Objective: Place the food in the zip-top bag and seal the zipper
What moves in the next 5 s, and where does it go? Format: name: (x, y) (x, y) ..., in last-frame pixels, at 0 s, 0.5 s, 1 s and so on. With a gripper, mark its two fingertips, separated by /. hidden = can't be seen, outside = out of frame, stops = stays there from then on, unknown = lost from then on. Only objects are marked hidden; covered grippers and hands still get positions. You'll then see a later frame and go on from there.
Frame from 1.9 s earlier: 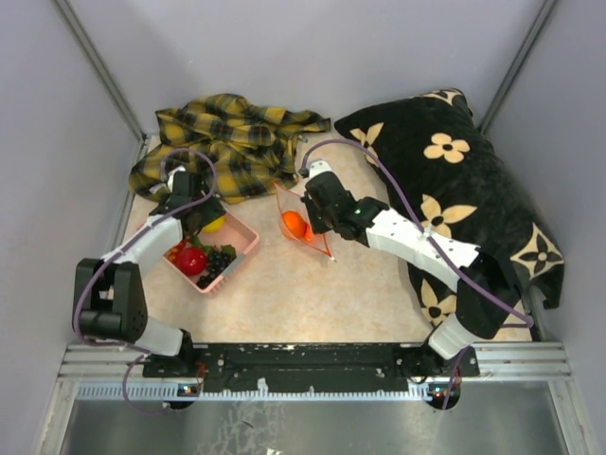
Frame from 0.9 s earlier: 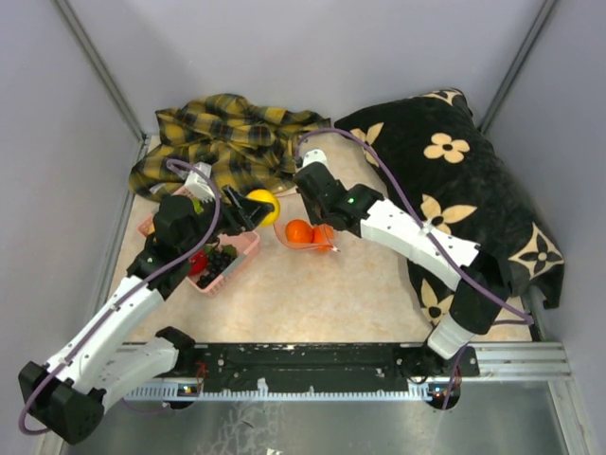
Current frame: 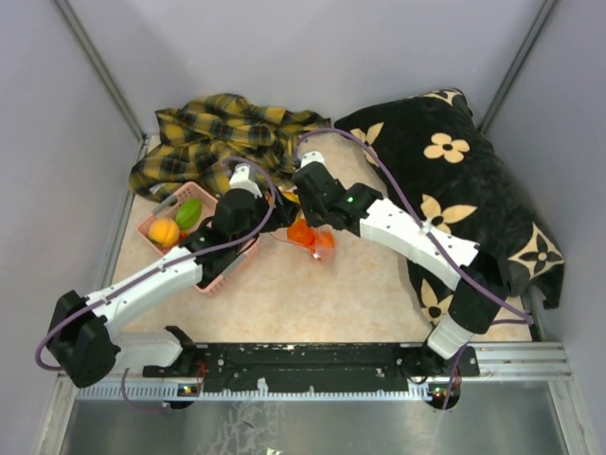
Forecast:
clear zip-top bag: (307, 229) (303, 230) (298, 229) (300, 229) (305, 226) (307, 226) (307, 221) (307, 216) (310, 219) stops
yellow lemon: (288, 206) (288, 225) (289, 237) (293, 238) (299, 237) (298, 235) (305, 226) (314, 218) (315, 220) stops
orange fruit: (300, 232) (301, 235) (301, 237) (299, 232) (300, 226) (302, 226) (299, 220) (297, 215) (298, 221) (298, 227) (298, 227)
robot's left gripper: (276, 209)/(298, 205) (274, 206)/(302, 202) (248, 215)/(275, 211) (264, 237)/(270, 236) (275, 201)/(275, 201) (273, 216)/(291, 215) (285, 194)/(285, 194) (280, 208)/(280, 208) (267, 209)/(282, 209) (209, 206)/(236, 201) (177, 214)/(205, 207)
robot's right gripper: (311, 215)/(311, 214) (306, 217)/(306, 217) (304, 216)/(305, 216) (302, 217)/(303, 216) (323, 210)/(324, 210) (322, 212)/(323, 212) (332, 208)/(333, 207) (335, 199)/(336, 199) (331, 208)/(332, 207) (327, 209)/(328, 209) (325, 210)/(326, 209)

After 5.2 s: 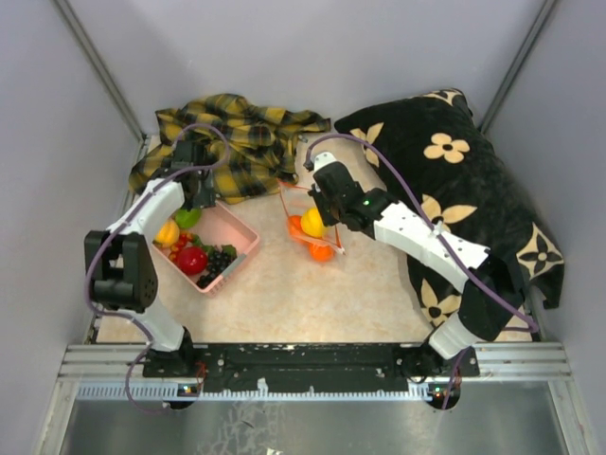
green starfruit: (188, 213) (190, 214) (195, 212) (197, 209) (199, 209) (204, 203) (230, 200) (263, 189) (290, 203) (295, 216) (295, 227)
robot's left gripper: (174, 209)/(203, 206) (173, 209)/(200, 209) (188, 218)/(211, 216) (186, 210)/(208, 207) (190, 213)/(208, 210) (191, 202)/(209, 196) (225, 200)/(244, 197) (259, 192)/(277, 195) (291, 205)/(308, 215) (286, 203)/(304, 213) (275, 198)/(302, 210)
robot's right gripper: (325, 211)/(326, 211) (322, 212)/(323, 212) (321, 212)/(322, 212) (321, 212)/(322, 212) (321, 212)/(322, 212) (322, 212)/(322, 212) (322, 211)/(323, 211) (319, 211)/(320, 210) (316, 209)/(316, 209) stops

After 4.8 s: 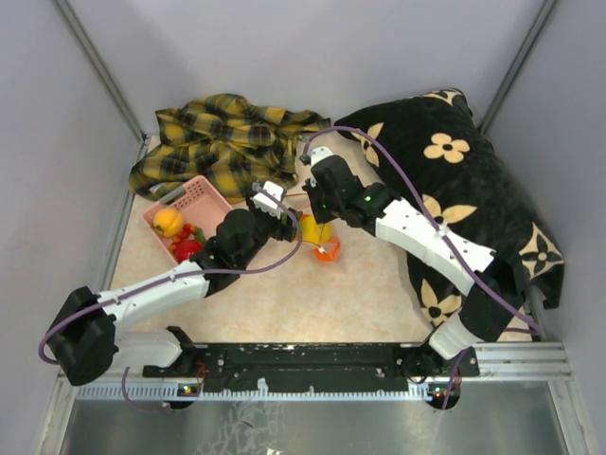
yellow lemon: (316, 228) (318, 228) (318, 228) (306, 226) (305, 225) (319, 225) (326, 224) stops
green starfruit: (294, 223) (296, 232) (294, 239) (284, 232) (283, 230) (297, 234) (305, 237) stops
orange fruit: (305, 227) (305, 229) (301, 229) (283, 226) (278, 224) (295, 224) (304, 225) stops
orange fruit: (328, 248) (330, 248) (327, 248) (303, 249) (297, 249) (318, 247) (331, 247) (331, 248) stops
robot's left gripper: (277, 199)/(301, 211) (270, 197)/(298, 205) (260, 230)/(285, 230) (282, 234)/(282, 234) (282, 199)/(282, 199) (280, 211)/(281, 211) (249, 203)/(264, 202) (211, 225)/(232, 219) (207, 247)/(232, 242) (210, 261)/(236, 259) (222, 261)/(230, 260)
robot's right gripper: (313, 210)/(314, 210) (313, 211)/(314, 210) (313, 211)/(313, 211) (316, 210)/(317, 210) (336, 202)/(337, 201) (333, 199)/(334, 199) (329, 200)/(330, 200) (326, 205)/(327, 204) stops

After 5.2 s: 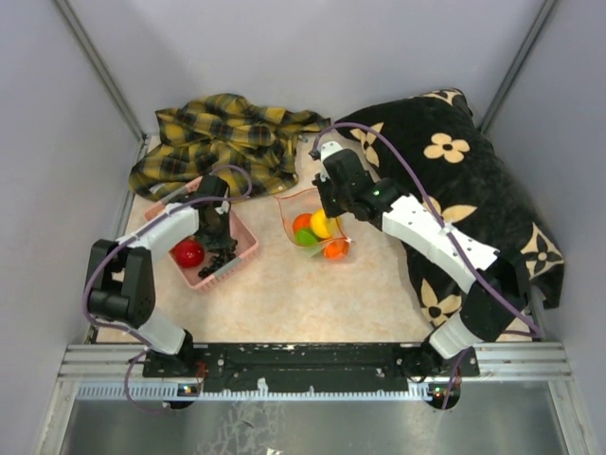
dark grape bunch: (218, 258) (221, 239) (226, 216) (264, 205) (293, 201) (307, 205) (305, 218) (302, 222) (299, 224) (296, 229) (295, 234)
robot's left gripper: (223, 252)/(228, 251) (217, 233)/(221, 232) (216, 211)/(220, 210) (259, 199)/(262, 200) (296, 194)/(299, 195) (309, 206)/(312, 207) (301, 206)/(304, 208) (294, 200)/(308, 206) (288, 197)/(313, 207) (289, 192)/(313, 199) (261, 208)/(285, 208)

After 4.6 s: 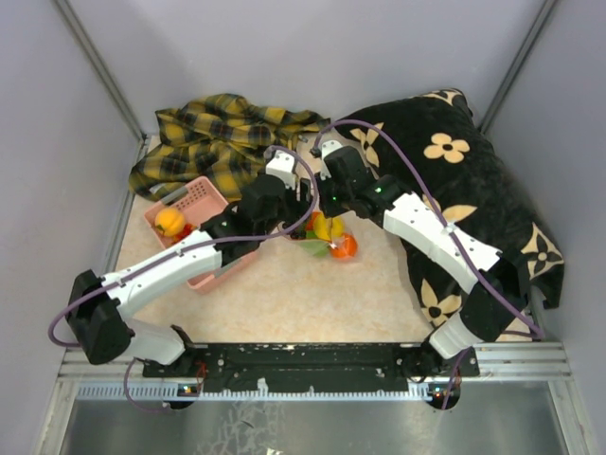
clear zip-top bag: (319, 227) (318, 227) (317, 227) (317, 227) (309, 227) (300, 228) (298, 229) (297, 229) (300, 222) (311, 218) (318, 219)
yellow lemon: (329, 227) (328, 227) (328, 227) (327, 227) (318, 227) (306, 227) (308, 228) (310, 228) (312, 223) (325, 222) (331, 220)
green starfruit: (315, 244) (316, 244) (316, 244) (315, 243) (299, 243) (282, 246) (284, 248) (286, 250) (290, 242) (307, 241) (314, 240)
dark grape bunch: (295, 230) (295, 236) (293, 237) (291, 237) (289, 224) (289, 216) (285, 223) (282, 229) (288, 225) (301, 227) (308, 229)
orange fruit: (315, 223) (313, 224) (312, 224) (312, 224) hidden hidden hidden (291, 227) (293, 221) (308, 221) (314, 220)
orange fruit: (343, 246) (344, 244) (345, 244) (344, 244) (328, 251) (311, 258) (313, 257) (315, 257) (314, 252) (331, 251) (344, 245)
robot's left gripper: (287, 192)/(312, 197) (260, 221)/(283, 220) (271, 245)/(287, 243) (286, 246)/(286, 246) (284, 205)/(286, 205) (276, 216)/(288, 214) (283, 225)/(297, 223) (262, 233)/(262, 233) (274, 211)/(274, 211) (279, 218)/(279, 218) (274, 215)/(280, 215)
robot's right gripper: (320, 206)/(321, 206) (320, 207)/(320, 206) (319, 207)/(320, 206) (319, 207)/(320, 206) (318, 207)/(319, 207) (314, 206)/(315, 206) (313, 205)/(314, 205) (315, 204)/(316, 203) (319, 202)/(319, 202) (331, 193)/(332, 193) (329, 192)/(329, 192)

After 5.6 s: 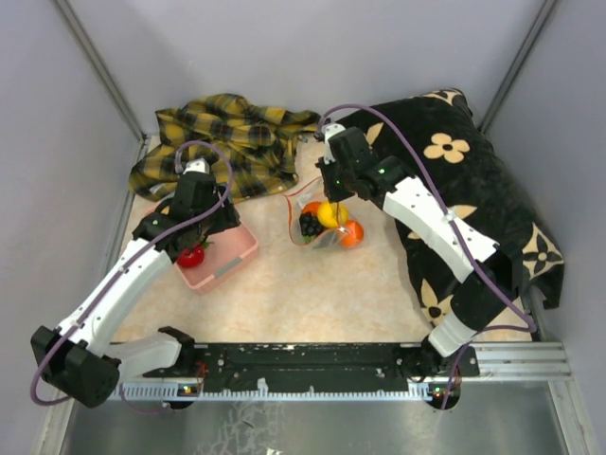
red apple: (188, 253) (191, 252) (200, 251) (206, 249) (210, 251) (215, 254) (216, 250) (236, 240) (266, 228) (292, 221) (310, 219)
robot's left gripper: (213, 221)/(236, 214) (182, 245)/(210, 234) (188, 254)/(216, 243) (194, 249)/(221, 239) (199, 251)/(223, 242) (204, 255)/(230, 246) (210, 255)/(233, 248) (222, 231)/(244, 224) (259, 216)/(279, 213) (295, 208)/(313, 209) (292, 204)/(316, 206)

